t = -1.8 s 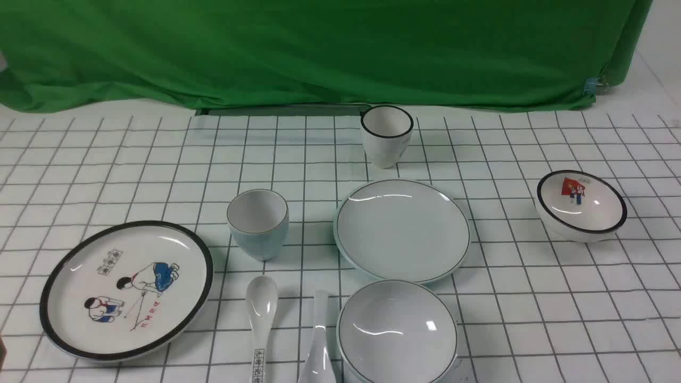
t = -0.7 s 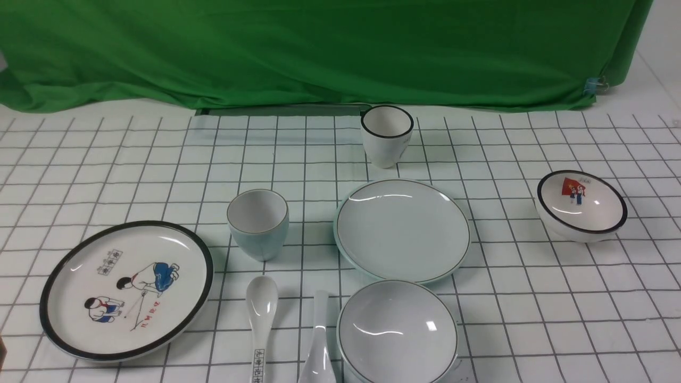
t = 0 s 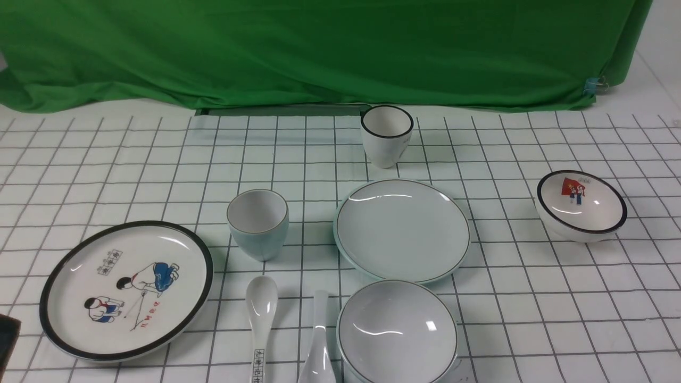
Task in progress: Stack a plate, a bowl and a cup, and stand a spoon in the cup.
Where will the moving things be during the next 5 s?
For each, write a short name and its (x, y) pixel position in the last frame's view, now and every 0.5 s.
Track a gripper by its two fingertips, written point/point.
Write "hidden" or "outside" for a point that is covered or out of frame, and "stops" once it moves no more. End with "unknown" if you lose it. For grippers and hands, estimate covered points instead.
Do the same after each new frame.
pale blue bowl: (398, 335) (398, 335) (398, 335) (398, 335) (398, 335) (396, 336) (420, 253) (433, 192) (409, 215) (405, 207) (406, 209)
robot's left gripper: (3, 325)/(3, 324) outside outside (97, 269)/(98, 270) (120, 261)/(121, 261) (120, 261)/(121, 261) (120, 261)/(121, 261) (130, 238)/(131, 238) (142, 205)/(143, 206) (146, 189)/(148, 189) (175, 186)/(202, 199)
robot's right gripper: outside outside outside (549, 322)/(550, 321) (444, 332)/(481, 303) (434, 333)/(448, 323) (448, 254)/(453, 250) (465, 179)/(470, 178) (442, 201)/(447, 200) (429, 194)/(454, 187) (497, 103)/(518, 90)

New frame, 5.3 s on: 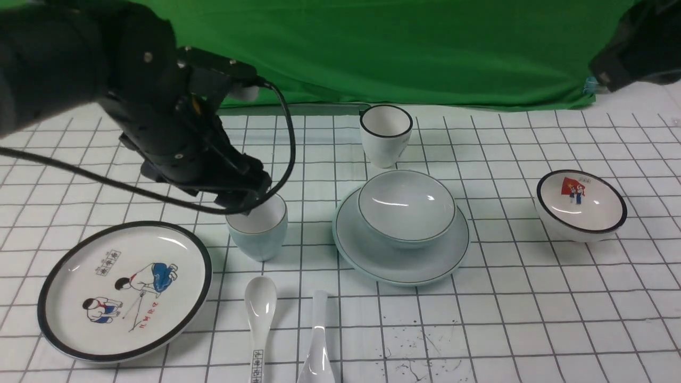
pale blue cup: (257, 223) (263, 220) (312, 184) (392, 154) (410, 190) (410, 200) stops
robot's left gripper: (202, 187)/(244, 205) (225, 217)/(255, 231) (258, 167)/(261, 168) (397, 150)/(399, 151) (392, 181)/(394, 182) (382, 184)/(403, 191) (330, 36)/(381, 56) (242, 284)/(284, 307) (295, 320)/(334, 334) (311, 316)/(349, 324) (311, 321)/(331, 326)
robot's right gripper: (601, 70)/(606, 67) (626, 83)/(632, 78) (633, 85)/(642, 80) outside outside outside outside outside outside outside outside

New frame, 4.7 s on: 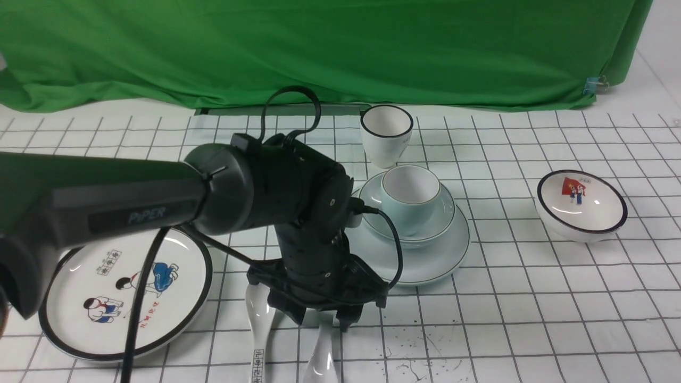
plain white ceramic spoon: (322, 352) (300, 354) (319, 260) (368, 191) (417, 122) (411, 152) (413, 158) (415, 165) stops
robot's left gripper: (307, 318)/(346, 327) (310, 329)/(320, 331) (334, 211)/(345, 214) (414, 59)/(426, 61) (428, 87)/(438, 90) (420, 117)/(429, 120) (397, 121)/(428, 132) (276, 52)/(281, 55) (46, 228)/(46, 228) outside outside

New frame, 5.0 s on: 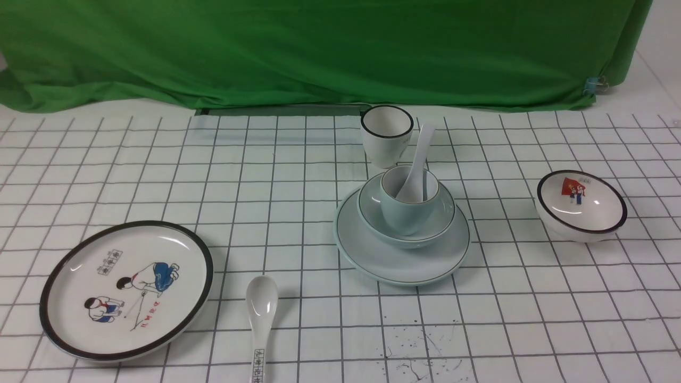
robot's left gripper: outside outside outside outside outside outside outside outside (3, 348)/(4, 348) stops

